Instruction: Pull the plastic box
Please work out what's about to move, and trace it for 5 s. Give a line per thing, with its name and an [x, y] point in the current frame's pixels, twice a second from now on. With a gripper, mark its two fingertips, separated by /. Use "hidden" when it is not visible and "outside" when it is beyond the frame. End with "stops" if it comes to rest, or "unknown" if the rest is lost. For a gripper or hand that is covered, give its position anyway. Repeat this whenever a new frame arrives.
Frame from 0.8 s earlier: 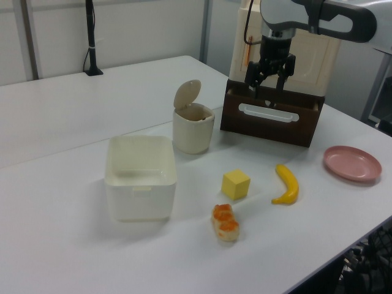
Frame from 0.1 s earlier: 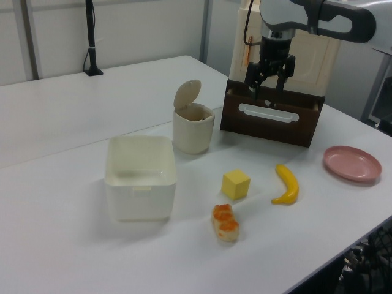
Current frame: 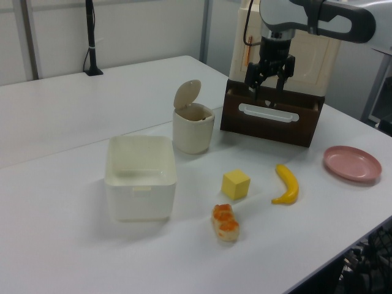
white plastic box: [141, 178] [141, 178] [141, 178] [141, 178] [141, 178] [141, 178] [141, 178] [141, 178] [144, 177] [155, 176] [160, 176]
gripper: [279, 92]/[255, 99] [278, 93]/[255, 100] [278, 93]/[255, 100] [278, 94]/[255, 100] [271, 96]/[250, 104] [227, 111]/[219, 125] [182, 130]/[179, 147] [164, 153]/[162, 172] [169, 152]/[170, 171] [185, 152]/[188, 169] [183, 144]/[183, 161]

